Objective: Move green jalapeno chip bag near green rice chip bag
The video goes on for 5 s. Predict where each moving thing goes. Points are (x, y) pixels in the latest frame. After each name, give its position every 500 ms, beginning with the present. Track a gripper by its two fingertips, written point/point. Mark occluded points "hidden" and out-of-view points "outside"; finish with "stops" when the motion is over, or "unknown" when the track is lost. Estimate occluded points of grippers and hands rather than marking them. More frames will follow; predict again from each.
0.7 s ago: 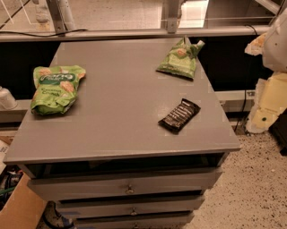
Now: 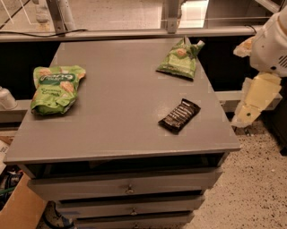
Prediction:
robot gripper: (234, 124)/(234, 52) (230, 107)/(232, 37) (227, 89)/(230, 22) (220, 83)/(227, 18) (201, 89)/(217, 33) (185, 78)/(210, 31) (178, 74)/(206, 30) (175, 72)/(202, 32) (168, 68)/(193, 35) (165, 65)/(186, 39) (169, 59)/(182, 43)

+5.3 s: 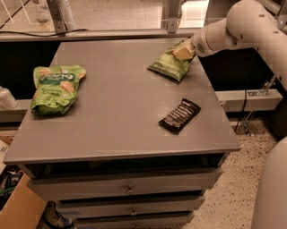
green jalapeno chip bag: (174, 61) (163, 56) (143, 56) (126, 59) (114, 66) (105, 74) (99, 79) (96, 84) (92, 88) stops
robot gripper: (173, 53)/(178, 47) (164, 46)/(167, 42) (143, 46)/(146, 41) (126, 48)/(128, 43) (113, 55)/(115, 49) (103, 62)/(105, 56) (96, 68)/(97, 60) (90, 75)/(89, 63) (85, 82)/(82, 66) (93, 86)/(87, 49) (110, 71)/(111, 29)

